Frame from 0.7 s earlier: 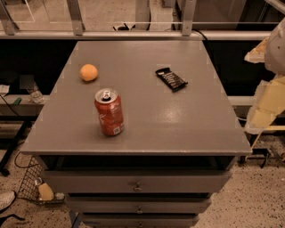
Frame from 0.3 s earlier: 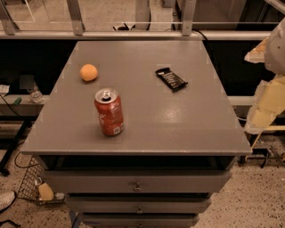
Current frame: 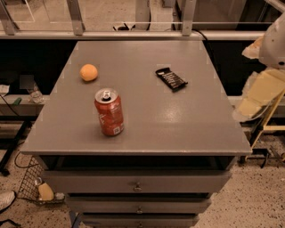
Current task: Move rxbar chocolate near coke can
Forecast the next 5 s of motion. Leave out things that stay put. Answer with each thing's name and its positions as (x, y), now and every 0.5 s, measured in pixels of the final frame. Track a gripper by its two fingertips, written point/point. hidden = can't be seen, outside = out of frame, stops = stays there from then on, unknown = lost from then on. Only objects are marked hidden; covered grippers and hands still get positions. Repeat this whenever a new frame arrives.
robot gripper with yellow fingers: (236, 118)/(243, 53) (208, 91)/(232, 49) (191, 80)/(221, 48) (180, 77)/(210, 49) (172, 78)/(202, 51) (165, 81)/(194, 54) (162, 82)/(189, 58) (159, 83)/(186, 63) (160, 83)/(185, 70) (163, 82)/(179, 75) (165, 80)/(174, 75)

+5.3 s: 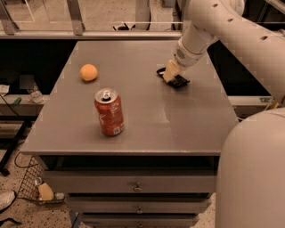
black rxbar chocolate bar: (173, 78) (178, 73) (176, 74) (171, 77) (165, 84) (159, 92) (152, 101) (147, 104) (145, 105) (143, 103) (142, 107)
robot gripper with yellow fingers: (166, 80)/(173, 75) (171, 76)/(178, 71) (171, 78)/(176, 71) (167, 82)/(170, 73) (161, 90)/(164, 79) (156, 98)/(157, 87) (150, 107)/(150, 94) (146, 110)/(144, 97) (143, 111)/(142, 98) (145, 111)/(140, 89) (151, 118)/(145, 82)

